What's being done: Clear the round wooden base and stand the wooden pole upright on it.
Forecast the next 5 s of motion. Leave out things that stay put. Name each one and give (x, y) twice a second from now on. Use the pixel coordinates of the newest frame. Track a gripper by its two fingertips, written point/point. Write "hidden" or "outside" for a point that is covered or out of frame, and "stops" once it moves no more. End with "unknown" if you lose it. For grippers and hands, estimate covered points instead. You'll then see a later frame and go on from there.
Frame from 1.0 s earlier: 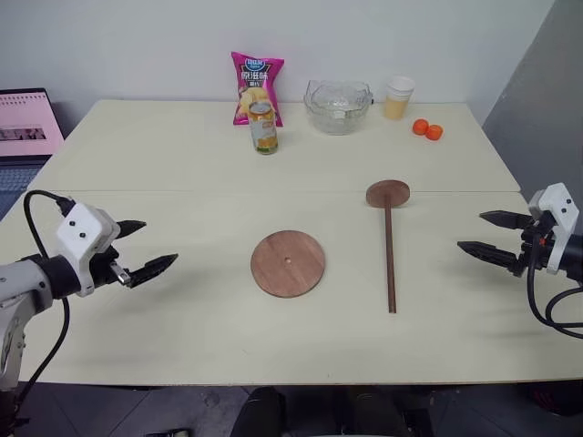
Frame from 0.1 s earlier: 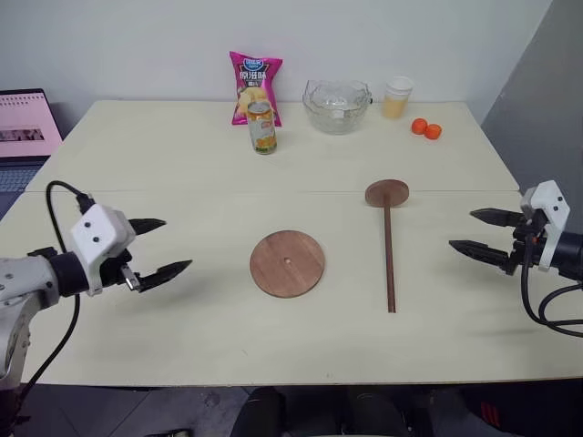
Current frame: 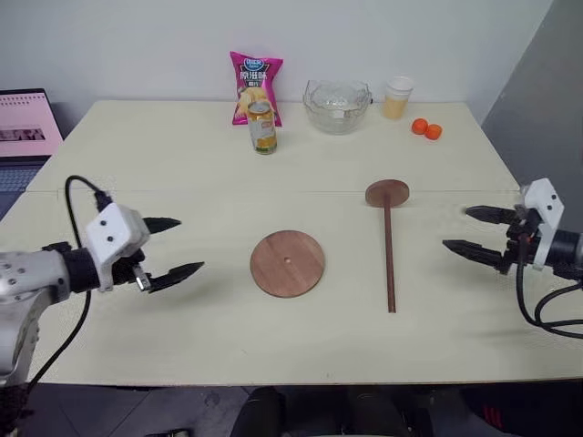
wooden pole with round top: (388, 233) (388, 233) (388, 233) (386, 227) (378, 199) (350, 170) (265, 165) (262, 182) (261, 189) (259, 194) (258, 199)
left gripper: (181, 222)/(205, 262) (226, 222)/(246, 265) (271, 222)/(287, 268) (292, 224)/(306, 271) (265, 226)/(282, 271) (210, 240)/(233, 281) (189, 252)/(214, 293) (201, 248)/(225, 290) (205, 246)/(229, 287) stops
right gripper: (464, 211)/(442, 241) (430, 212)/(415, 233) (396, 213)/(388, 224) (375, 208)/(371, 214) (364, 180)/(360, 185) (331, 152)/(327, 157) (246, 163)/(240, 168) (247, 183)/(241, 189) (248, 194)/(243, 201) (251, 203)/(246, 210) (255, 212)/(250, 221)

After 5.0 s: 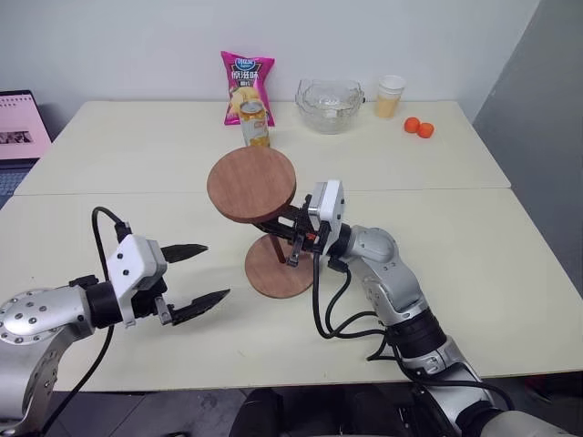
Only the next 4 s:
wooden pole with round top: (258, 199) (263, 199) (269, 198) (278, 198) (279, 197) (281, 196) (281, 197) (268, 189) (271, 188)
left gripper: (209, 248)/(230, 290) (209, 246)/(231, 288) (210, 244)/(232, 286) (210, 244)/(232, 285) (214, 249)/(235, 289) (217, 253)/(237, 293) (220, 254)/(238, 293) (220, 249)/(239, 290) (210, 238)/(233, 276)
right gripper: (255, 212)/(250, 221) (258, 209)/(253, 218) (262, 206)/(257, 214) (267, 204)/(261, 211) (267, 200)/(261, 207) (267, 196)/(261, 202) (267, 196)/(261, 202) (289, 230)/(272, 253) (306, 222)/(288, 260)

